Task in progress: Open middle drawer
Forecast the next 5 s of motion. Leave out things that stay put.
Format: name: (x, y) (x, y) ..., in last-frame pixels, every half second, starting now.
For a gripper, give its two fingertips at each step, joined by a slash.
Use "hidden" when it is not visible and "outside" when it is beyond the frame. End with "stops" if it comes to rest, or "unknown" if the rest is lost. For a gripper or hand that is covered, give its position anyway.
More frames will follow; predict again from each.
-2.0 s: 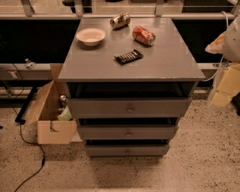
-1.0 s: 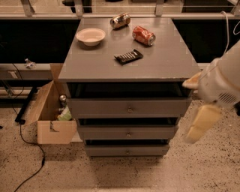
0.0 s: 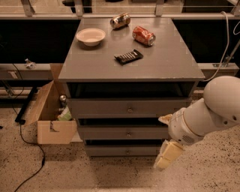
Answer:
robot gripper: (159, 119)/(157, 168) (159, 122)/(157, 169) (160, 124)/(157, 165) (160, 124)/(156, 161) (156, 123)/(154, 158) (152, 122)/(152, 155) (148, 119)/(150, 151) (147, 119)/(150, 149) (148, 121)/(150, 144) (149, 126)/(150, 139) (151, 131)/(152, 137)

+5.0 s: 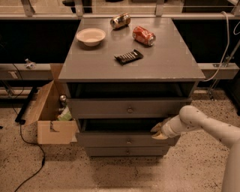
gray drawer with round knob: (128, 133) (128, 134) (128, 134) (128, 134) (128, 134) (128, 135) (128, 136) (128, 142) (128, 145) stops
robot gripper: (151, 131)/(152, 137) (151, 132)/(152, 137) (151, 131)/(152, 136) (150, 129)/(153, 145) (149, 128)/(153, 153) (149, 128)/(154, 157) (152, 132)/(154, 154) (157, 145)/(159, 157) (162, 153)/(162, 159) (162, 153)/(163, 159) (162, 153)/(164, 159)

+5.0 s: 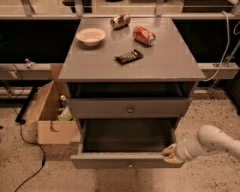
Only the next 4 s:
robot gripper: (162, 153)/(164, 159) (162, 153)/(164, 159) (162, 150)/(165, 164) (162, 146)/(166, 170) (161, 142)/(167, 177) (163, 148)/(166, 172) (166, 153)/(166, 165) stops

